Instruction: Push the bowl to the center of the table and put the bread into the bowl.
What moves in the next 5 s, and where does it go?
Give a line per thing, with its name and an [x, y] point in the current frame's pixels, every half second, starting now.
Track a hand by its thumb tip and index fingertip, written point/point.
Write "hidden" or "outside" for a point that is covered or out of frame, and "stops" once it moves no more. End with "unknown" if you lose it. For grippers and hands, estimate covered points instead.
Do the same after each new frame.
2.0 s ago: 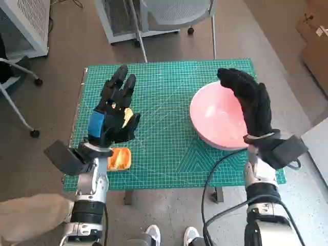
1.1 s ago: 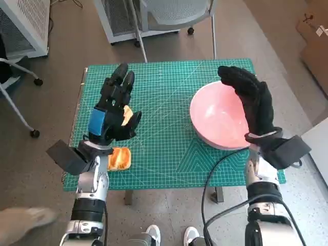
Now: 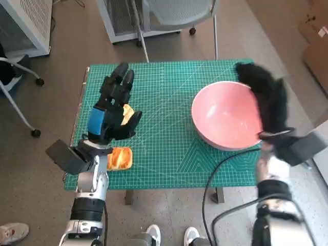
pink bowl: [229, 116] [229, 116] [229, 116] [229, 116] [229, 116] [213, 120] [199, 121] [190, 122] [185, 122] stops
left robot hand: [140, 112]/[126, 64] [139, 112]/[125, 64] [139, 112]/[124, 64] [138, 111]/[123, 64] [137, 112]/[122, 64] [135, 113]/[120, 65] [133, 114]/[117, 67] [131, 115]/[115, 68] [129, 116]/[112, 70] [126, 118]/[108, 72] [126, 121]/[105, 73]
right robot hand: [280, 79]/[238, 66] [309, 78]/[279, 63] [326, 73]/[299, 64] [309, 77]/[285, 75] [289, 82]/[267, 83] [264, 82]/[244, 84] [249, 78]/[229, 81] [239, 74]/[220, 77] [233, 70]/[214, 75] [242, 61]/[220, 63] [281, 60]/[241, 49]

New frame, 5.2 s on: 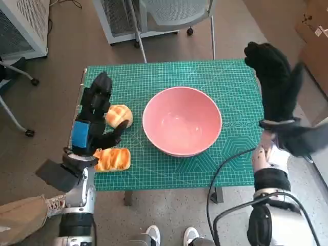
oblong bread loaf: [109, 159] [109, 159] [109, 159] [109, 159] [109, 159] hidden [107, 158] [111, 153] [130, 135] [157, 118] [178, 111]
left robot hand: [127, 121]/[105, 73] [124, 142]/[106, 91] [116, 160]/[117, 116] [113, 165]/[123, 128] [115, 167]/[123, 132] [116, 168]/[121, 137] [115, 168]/[121, 143] [115, 165]/[126, 140] [130, 148]/[148, 120] [153, 130]/[175, 105] [172, 121]/[194, 102]
right robot hand: [301, 64]/[251, 45] [307, 72]/[254, 50] [303, 75]/[251, 52] [300, 74]/[249, 54] [298, 75]/[247, 55] [298, 75]/[247, 55] [298, 75]/[247, 55] [298, 76]/[247, 56] [299, 75]/[248, 57] [301, 76]/[250, 57] [304, 80]/[253, 59]

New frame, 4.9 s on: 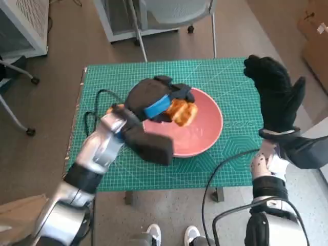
oblong bread loaf: [177, 110] [181, 116] stops
left robot hand: [172, 120]/[193, 100] [176, 126]/[197, 109] [175, 128]/[198, 105] [179, 124]/[198, 93] [166, 114]/[182, 75] [141, 107]/[155, 63] [128, 114]/[140, 72] [115, 120]/[125, 80] [114, 127]/[127, 96] [118, 128]/[128, 101] [121, 129]/[130, 104]
right robot hand: [303, 78]/[252, 57] [307, 89]/[258, 66] [310, 88]/[260, 64] [306, 88]/[257, 64] [304, 88]/[255, 65] [302, 87]/[254, 65] [301, 85]/[253, 64] [299, 84]/[251, 64] [303, 82]/[254, 62] stops

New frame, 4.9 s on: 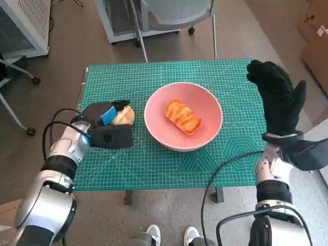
round bread bun: [121, 116] [123, 119] [125, 107] [141, 73] [168, 92] [190, 108] [187, 110] [185, 112] stops
left robot hand: [120, 129]/[130, 103] [122, 130]/[134, 109] [121, 119]/[136, 96] [133, 88]/[154, 58] [159, 104]/[183, 80] [179, 117]/[205, 95] [179, 117]/[199, 84] [179, 116]/[192, 74] [175, 111]/[180, 60] [155, 91]/[148, 33] [139, 90]/[126, 33]
right robot hand: [303, 81]/[254, 61] [304, 81]/[254, 60] [305, 82]/[255, 61] [303, 81]/[253, 60] [305, 83]/[254, 62] [307, 85]/[256, 63] [308, 86]/[257, 63] [309, 86]/[257, 63] [310, 85]/[257, 61] [311, 79]/[255, 54] [305, 69]/[247, 44]

